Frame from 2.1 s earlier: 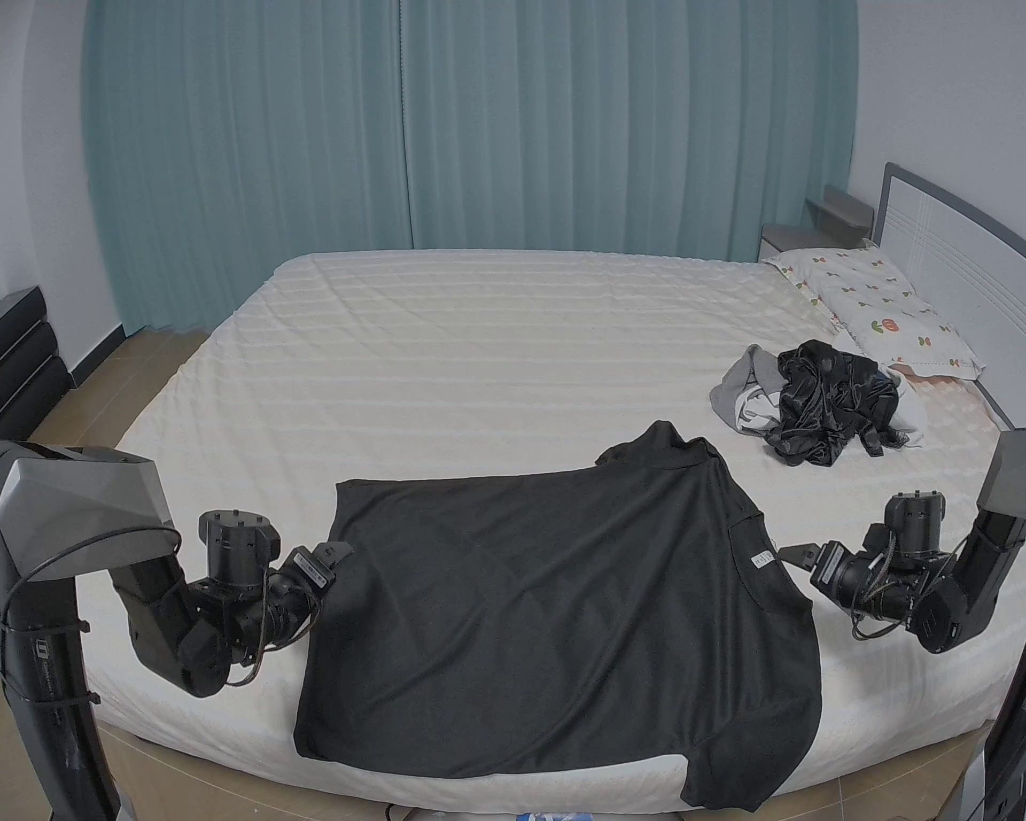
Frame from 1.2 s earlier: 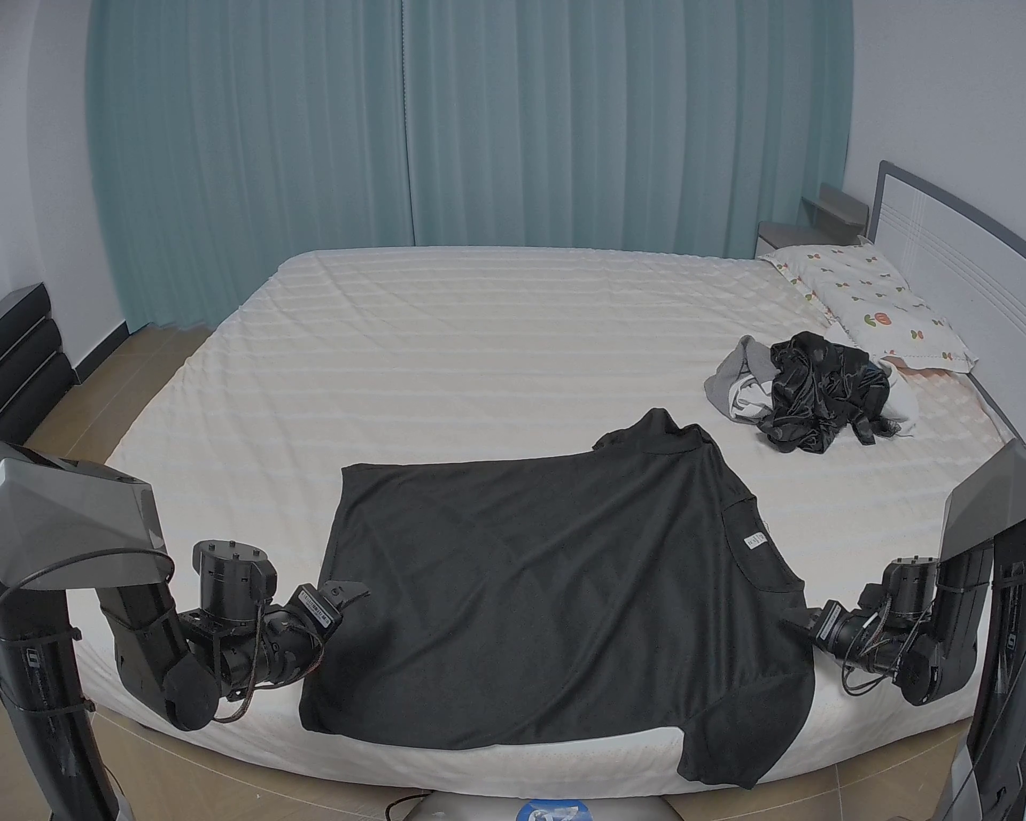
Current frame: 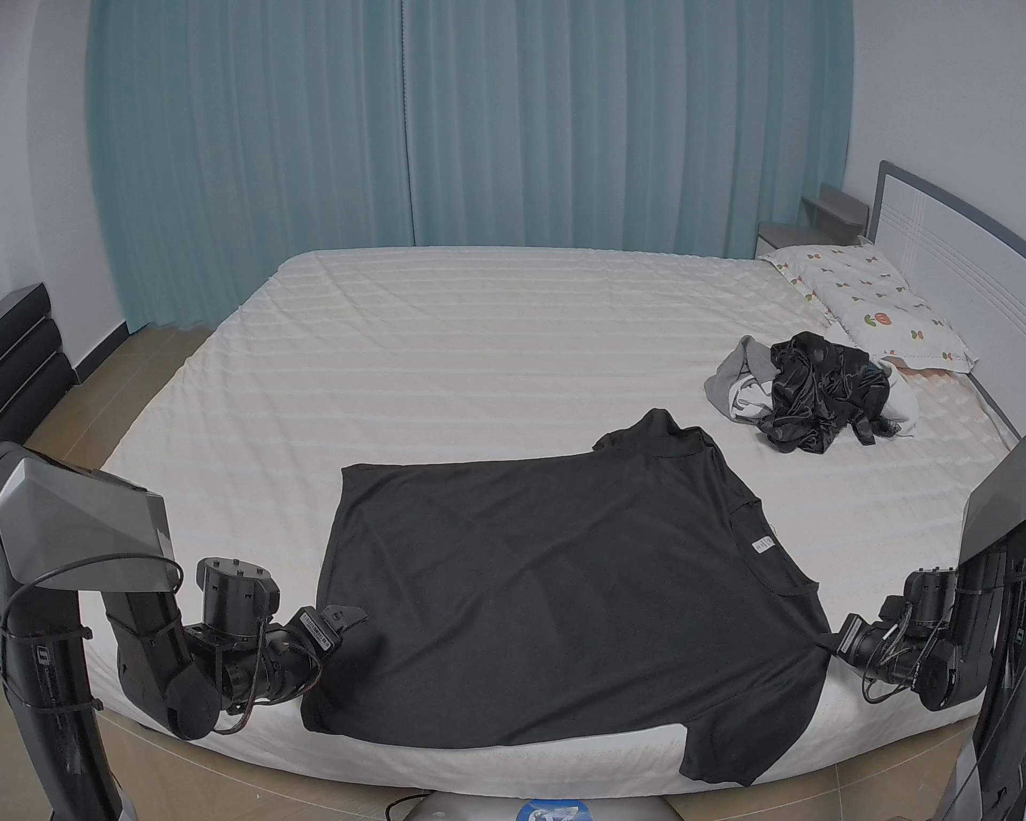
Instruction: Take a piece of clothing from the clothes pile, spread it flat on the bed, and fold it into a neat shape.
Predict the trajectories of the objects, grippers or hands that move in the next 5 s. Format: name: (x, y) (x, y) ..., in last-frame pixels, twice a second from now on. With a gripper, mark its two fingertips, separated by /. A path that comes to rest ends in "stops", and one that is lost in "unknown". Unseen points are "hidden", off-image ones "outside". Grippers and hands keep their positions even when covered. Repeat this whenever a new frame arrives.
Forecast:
robot's left gripper: (317, 661)/(363, 615) (313, 666)/(359, 621) (302, 684)/(354, 662) (294, 707)/(347, 697) (309, 708)/(364, 701) (329, 704)/(338, 703) (325, 703)/(328, 702) (327, 687)/(329, 686) (326, 680)/(329, 679) (324, 677)/(327, 676) (324, 656)/(327, 654)
robot's right gripper: (823, 635)/(825, 637) (806, 615)/(841, 644) (809, 604)/(845, 633) (801, 618)/(836, 647) (801, 618)/(836, 646) (801, 622)/(836, 650) (801, 643)/(839, 662) (799, 650)/(835, 669) (803, 647)/(822, 657) (820, 643)/(822, 644) (825, 601)/(827, 602)

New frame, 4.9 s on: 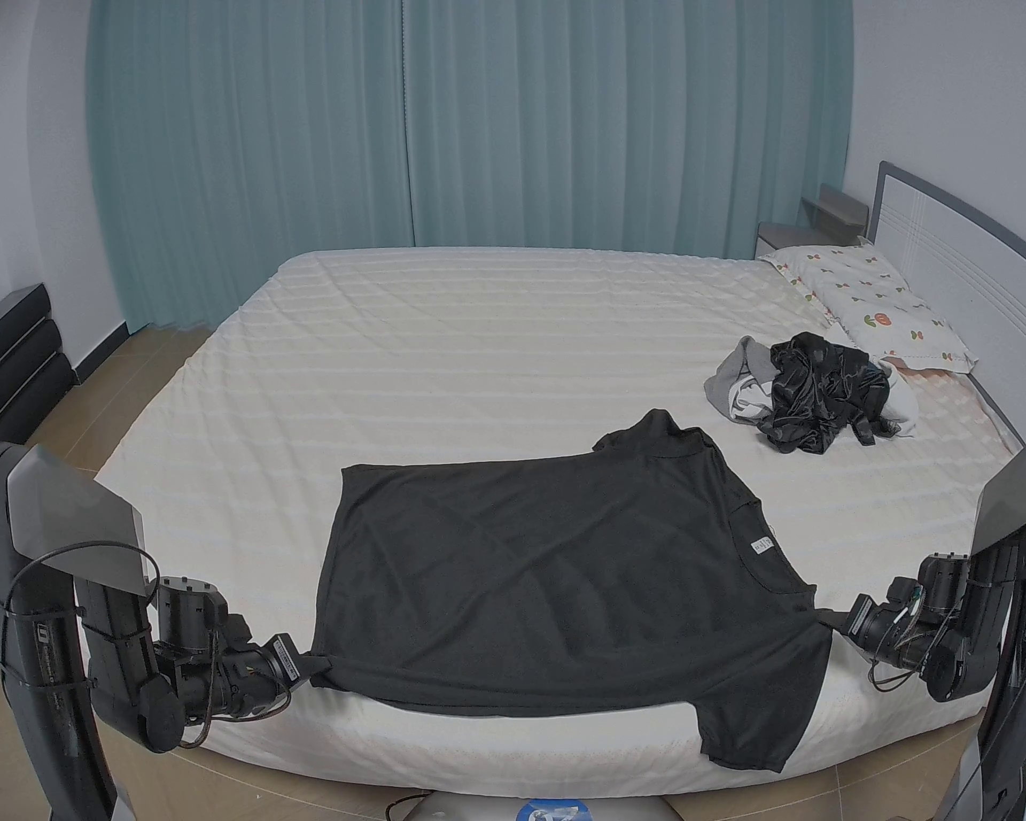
black T-shirt: (580, 582) (580, 568) (579, 569) (579, 569) (580, 569) (580, 571) (577, 579) (574, 587) (571, 601) (567, 616) (567, 611)
robot's left gripper: (324, 661)/(326, 659) (325, 646)/(327, 644) (325, 645)/(327, 643) (324, 645)/(327, 643) (324, 645)/(327, 643) (322, 645)/(324, 643) (311, 644)/(313, 642) (300, 675)/(303, 675) (288, 716)/(292, 716) (279, 740)/(282, 741) (277, 706)/(280, 705)
robot's right gripper: (825, 608)/(827, 609) (822, 582)/(827, 588) (799, 603)/(827, 635) (776, 658)/(810, 674) (787, 653)/(805, 663) (805, 660)/(807, 661) (811, 676)/(813, 677) (817, 692)/(819, 693) (819, 718)/(821, 718) (822, 733)/(824, 733) (829, 716)/(832, 716)

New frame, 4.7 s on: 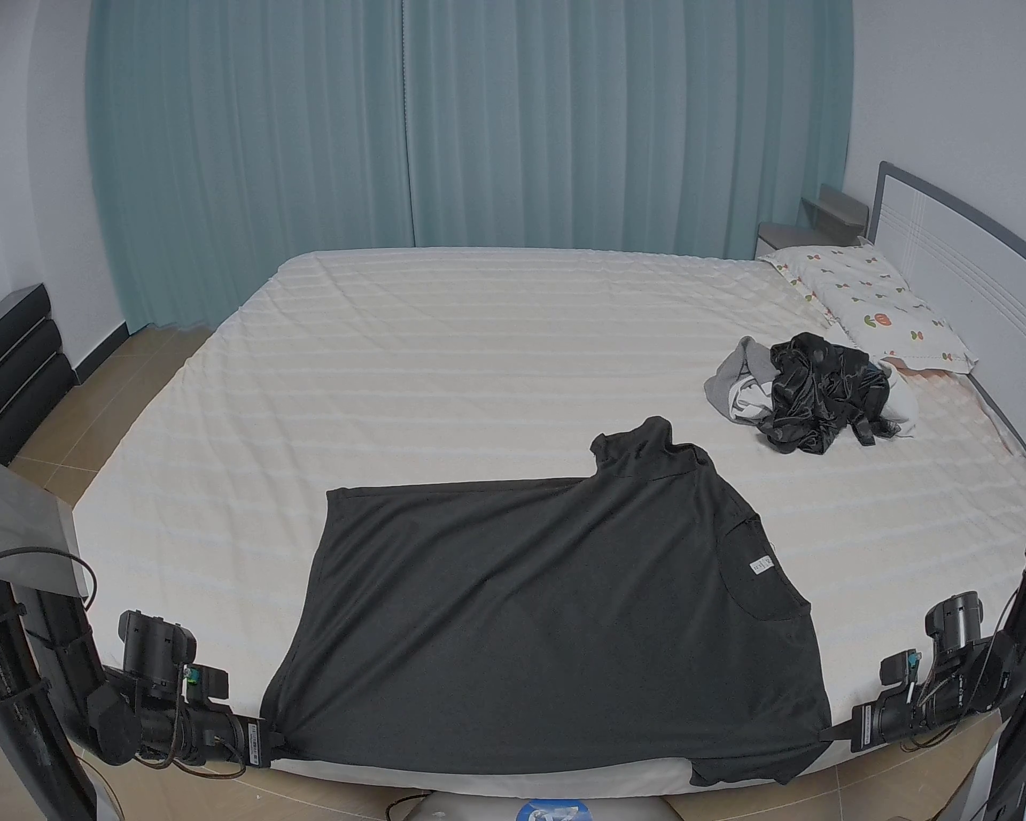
black T-shirt: (566, 622) (567, 604) (569, 586) (566, 575) (565, 573) stops
robot's left gripper: (276, 734)/(280, 735) (281, 682)/(284, 681) (290, 665)/(293, 663) (290, 605)/(293, 602) (281, 607)/(283, 604) (270, 598)/(272, 594) (281, 598)/(283, 594) (290, 588)/(292, 584) (306, 585)/(308, 582) (308, 580)/(311, 577) (305, 597)/(325, 570)
robot's right gripper: (825, 729)/(827, 728) (830, 692)/(832, 692) (830, 623)/(833, 624) (822, 593)/(824, 594) (828, 605)/(830, 606) (833, 599)/(835, 600) (818, 576)/(821, 577) (788, 574)/(790, 575) (792, 564)/(794, 565) (788, 570)/(790, 571) (781, 575)/(787, 577)

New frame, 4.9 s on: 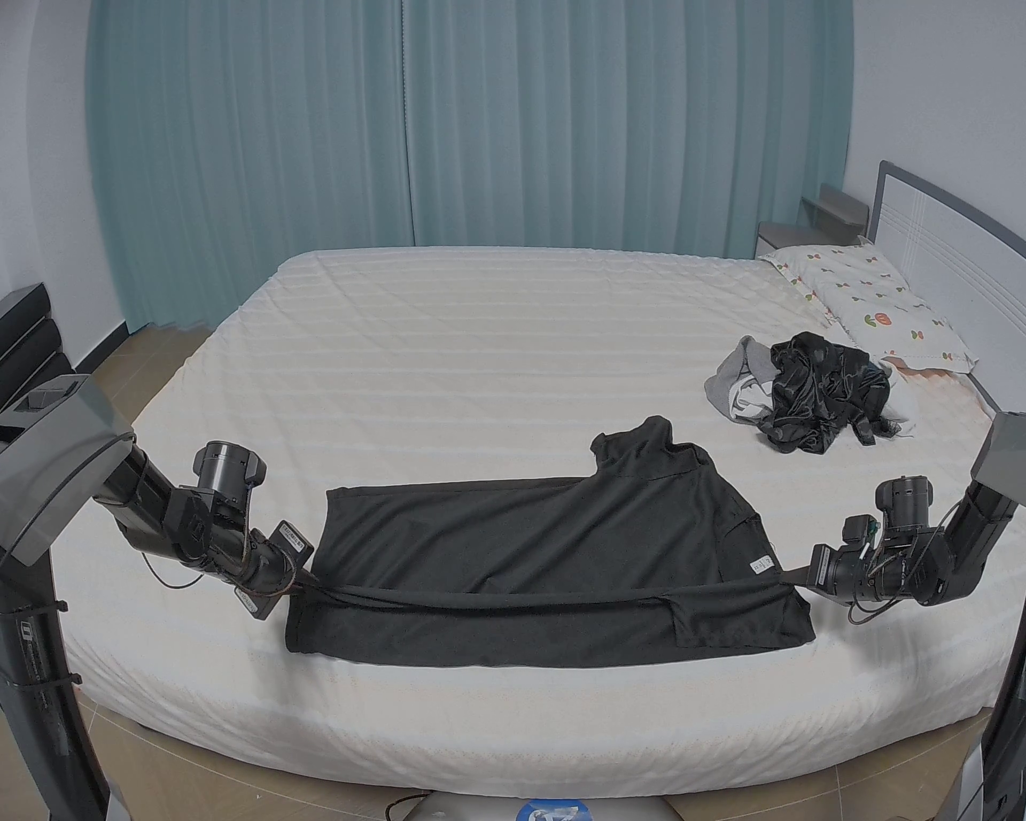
black T-shirt: (563, 566) (563, 566) (563, 566) (563, 563) (563, 547) (563, 544) (563, 544) (563, 544) (563, 544) (563, 544) (561, 554)
robot's left gripper: (311, 588)/(318, 579) (295, 613)/(336, 555) (276, 627)/(311, 563) (285, 660)/(321, 596) (307, 646)/(352, 593) (319, 637)/(362, 591) (329, 614)/(331, 611) (325, 611)/(327, 607) (327, 611)/(329, 608) (318, 610)/(320, 607) (305, 625)/(308, 623)
robot's right gripper: (784, 574)/(787, 575) (765, 554)/(803, 579) (787, 559)/(819, 605) (783, 576)/(809, 633) (774, 573)/(800, 629) (765, 585)/(793, 638) (758, 587)/(785, 642) (741, 581)/(770, 633) (755, 595)/(757, 598) (770, 599)/(771, 602) (781, 616)/(783, 618)

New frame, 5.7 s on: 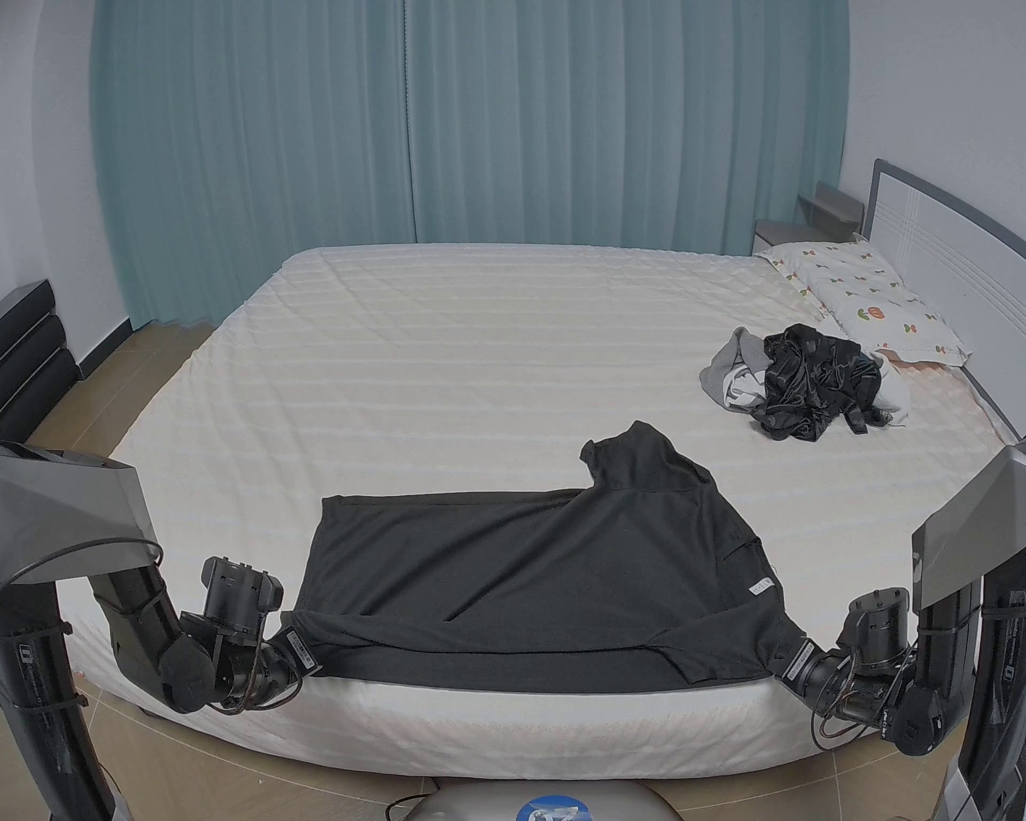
robot's left gripper: (300, 668)/(303, 666) (257, 676)/(319, 644) (258, 635)/(313, 595) (284, 640)/(334, 597) (299, 630)/(332, 603) (303, 593)/(305, 590) (293, 579)/(294, 576) (294, 582)/(296, 579) (294, 583)/(296, 580) (280, 611)/(311, 553) (278, 597)/(302, 535)
robot's right gripper: (773, 664)/(777, 666) (760, 634)/(803, 670) (789, 608)/(833, 643) (806, 590)/(846, 627) (801, 594)/(841, 631) (799, 595)/(840, 632) (797, 599)/(837, 637) (790, 584)/(826, 626) (710, 588)/(754, 623) (621, 588)/(676, 618) (554, 611)/(617, 635)

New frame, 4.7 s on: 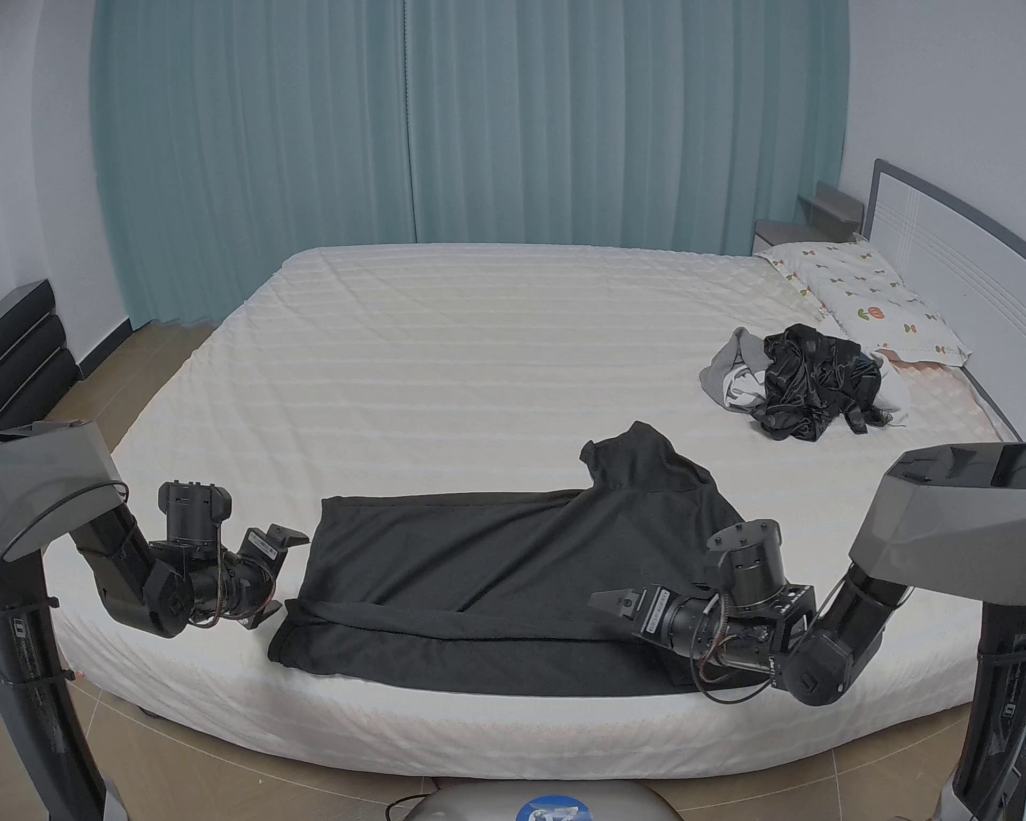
robot's left gripper: (279, 597)/(305, 535) (278, 598)/(302, 536) (278, 598)/(302, 536) (278, 599)/(303, 537) (278, 599)/(303, 537) (288, 601)/(315, 538) (334, 620)/(378, 565) (270, 604)/(312, 553) (264, 598)/(302, 543) (300, 603)/(322, 578) (297, 591)/(299, 588)
robot's right gripper: (589, 594)/(649, 622) (546, 612)/(611, 636) (541, 619)/(608, 642) (534, 594)/(599, 620) (537, 580)/(600, 607) (565, 595)/(631, 621) (670, 599)/(724, 637) (711, 597)/(754, 638) stops

